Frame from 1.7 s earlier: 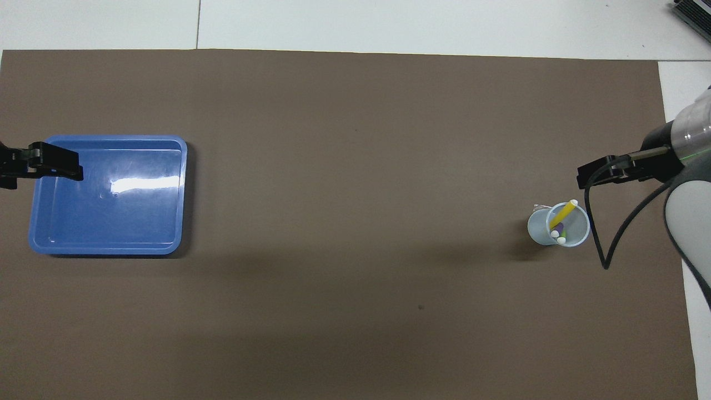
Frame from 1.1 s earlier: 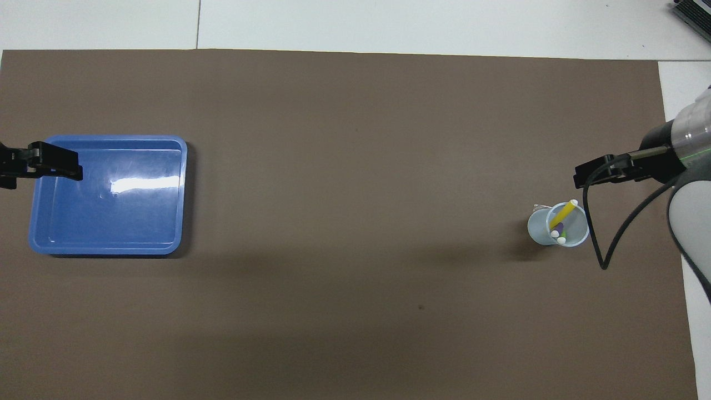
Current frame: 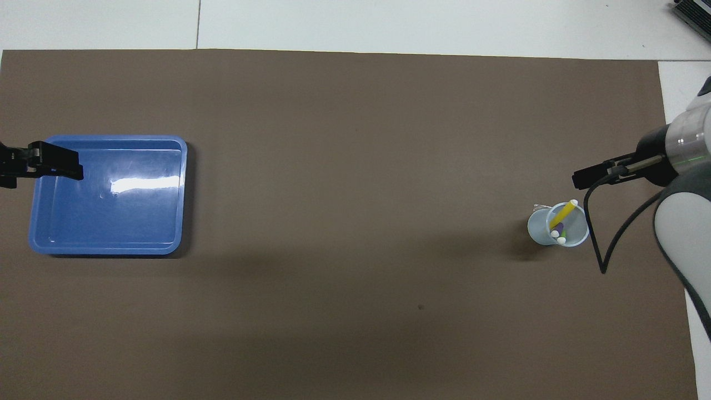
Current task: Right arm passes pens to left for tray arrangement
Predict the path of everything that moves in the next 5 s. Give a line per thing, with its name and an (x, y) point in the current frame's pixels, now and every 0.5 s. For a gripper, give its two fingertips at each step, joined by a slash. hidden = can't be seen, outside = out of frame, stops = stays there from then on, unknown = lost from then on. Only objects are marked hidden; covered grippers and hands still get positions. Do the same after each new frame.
yellow pen: (562, 216) (562, 216) (562, 216) (562, 216) (562, 216) (562, 217) (563, 217) (567, 215) (569, 213) (509, 205) (387, 191)
robot's left gripper: (76, 172)/(13, 180) (77, 174)/(14, 182) (88, 175)/(28, 184) (119, 197)/(69, 211) (160, 205)/(127, 238) (202, 194)/(182, 242) (217, 200)/(204, 249) (229, 198)/(217, 249) (228, 191)/(223, 245) (242, 197)/(239, 249) (266, 184)/(276, 237)
robot's right gripper: (630, 168)/(579, 181) (631, 186)/(586, 193) (597, 194)/(564, 195) (584, 199)/(558, 200) (580, 205)/(559, 206) (575, 207)/(565, 208) (574, 207)/(566, 208) (575, 204)/(568, 205) (598, 194)/(590, 196) (545, 196)/(536, 197) (417, 179)/(408, 175)

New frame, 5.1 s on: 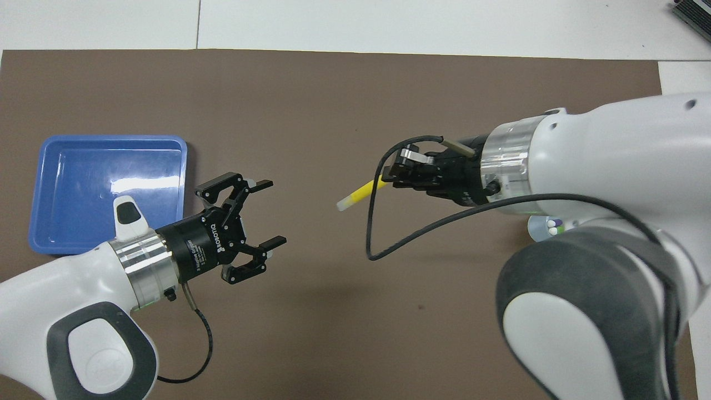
yellow pen: (367, 191) (326, 202) (299, 212) (299, 213) (301, 215) (304, 216) (302, 219) (299, 221) (300, 216) (301, 213) (299, 211)
robot's left gripper: (270, 181)/(284, 234) (276, 186)/(302, 235) (289, 178)/(318, 228) (301, 177)/(326, 224) (300, 176)/(326, 224) (313, 188)/(323, 208) (303, 182)/(319, 214) (297, 184)/(312, 218) (304, 191)/(314, 215) (310, 200)/(314, 210) (308, 198)/(312, 207)
robot's right gripper: (394, 182)/(386, 177) (360, 199)/(353, 194) (338, 209)/(331, 204) (338, 210)/(330, 205) (337, 212)/(329, 207) (337, 216)/(329, 211) stops

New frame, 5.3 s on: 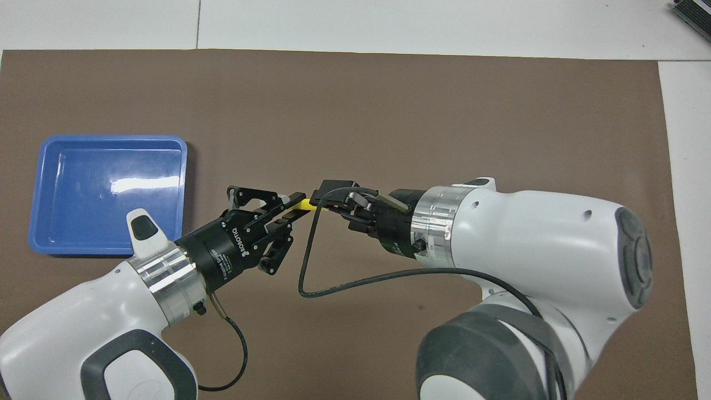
yellow pen: (295, 208) (255, 226) (176, 239) (135, 236) (128, 220) (136, 204) (145, 198) (149, 196) stops
purple pen: hidden hidden hidden hidden hidden hidden hidden hidden (583, 210) (559, 207) (484, 201)
robot's left gripper: (301, 193)/(305, 203) (257, 223)/(253, 230) (183, 246)/(174, 248) (137, 245)/(128, 245) (133, 223)/(125, 223) (141, 207)/(133, 207) (152, 201)/(146, 201) (158, 198)/(142, 199) (154, 194)/(137, 195) (145, 183)/(123, 184) (169, 175)/(149, 187)
robot's right gripper: (356, 222)/(324, 201) (409, 217)/(365, 203) (488, 205)/(442, 212) (537, 203)/(499, 218) (559, 204)/(533, 213) (564, 211)/(538, 219) (561, 219)/(544, 224) (564, 219)/(554, 222) (585, 210)/(576, 214) (603, 196)/(594, 202) (499, 186)/(490, 188)

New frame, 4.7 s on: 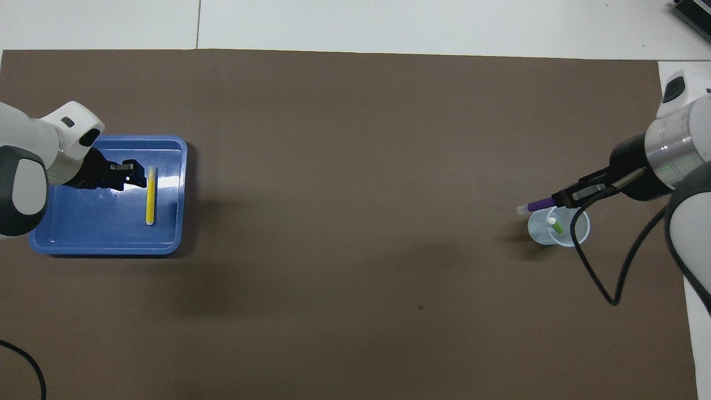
purple pen: (542, 204) (446, 199) (351, 193) (312, 198) (307, 203) (308, 203) (308, 203) (308, 202) (308, 201) (278, 206) (207, 226)
robot's left gripper: (144, 182)/(122, 185) (190, 167)/(173, 189) (211, 147)/(203, 186) (251, 147)/(247, 190) (274, 149)/(273, 201) (301, 168)/(302, 219) (308, 176)/(309, 217) (310, 193)/(310, 204) (309, 193)/(310, 204) (295, 196)/(294, 207) (217, 218)/(210, 226)
robot's right gripper: (569, 196)/(560, 200) (462, 180)/(453, 179) (371, 193)/(363, 190) (335, 203)/(326, 199) (334, 208)/(326, 204) (334, 208)/(326, 204) (334, 208)/(326, 204) (336, 204)/(328, 200) (336, 205)/(328, 200) (384, 215)/(346, 199) (483, 228)/(436, 235)

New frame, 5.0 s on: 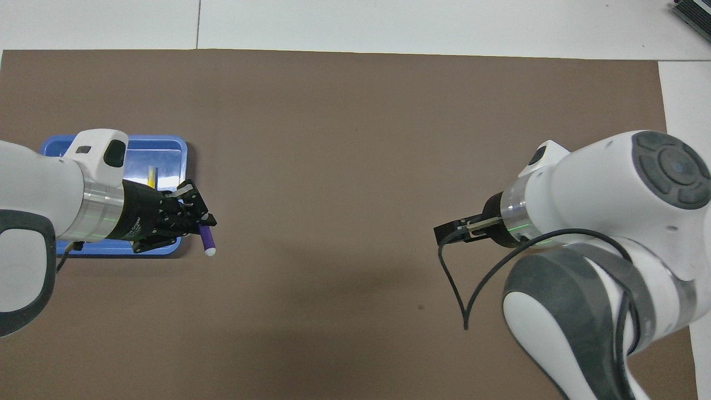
purple pen: (203, 228) (142, 226) (97, 228) (86, 209) (100, 200) (109, 196) stops
green pen: hidden (557, 227) (557, 227) (557, 227) (557, 227) (557, 227) (557, 227) (557, 227) (557, 227) (559, 222) (566, 210)
robot's left gripper: (212, 220)/(205, 227) (138, 226)/(129, 228) (98, 223)/(88, 224) (91, 207)/(82, 208) (109, 198)/(101, 198) (114, 197)/(106, 197) (119, 195)/(104, 196) (122, 194)/(89, 195) (106, 185)/(70, 186) (129, 173)/(86, 184) (164, 164)/(124, 192)
robot's right gripper: (490, 228)/(444, 237) (568, 209)/(539, 242) (571, 198)/(562, 237) (554, 208)/(545, 232) (553, 212)/(545, 232) (551, 213)/(545, 233) (557, 212)/(552, 228) (557, 212)/(552, 228) (556, 213)/(552, 226) (556, 216)/(553, 223) (576, 194)/(573, 202)

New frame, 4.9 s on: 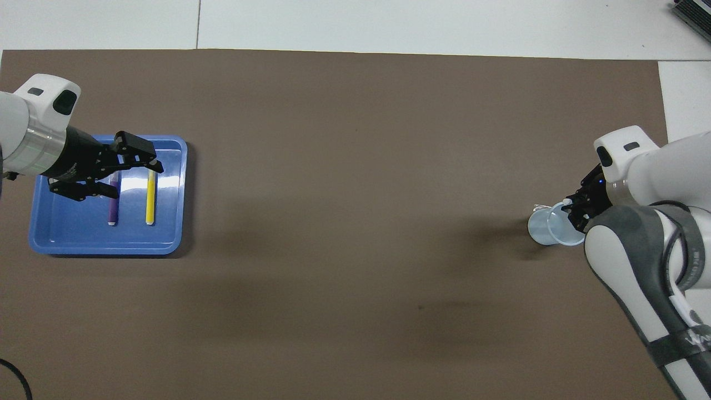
green pen: (570, 211) (550, 207) (495, 202) (382, 192) (290, 186) (271, 191) (268, 193) (268, 193) (268, 193) (271, 192) (274, 191)
robot's left gripper: (158, 167)/(116, 191) (195, 154)/(165, 197) (199, 143)/(181, 193) (195, 141)/(190, 195) (200, 153)/(204, 209) (243, 163)/(244, 220) (250, 152)/(264, 206) (262, 161)/(275, 211) (270, 172)/(279, 205) (276, 185)/(278, 196) (276, 185)/(278, 196)
robot's right gripper: (570, 201)/(568, 209) (588, 177)/(583, 185) (518, 187)/(511, 190) (409, 173)/(402, 169) (327, 181)/(321, 174) (310, 191)/(304, 184) (311, 191)/(306, 184) (312, 191)/(306, 184) (312, 191)/(306, 184) (314, 190)/(308, 182) (317, 194)/(305, 178)

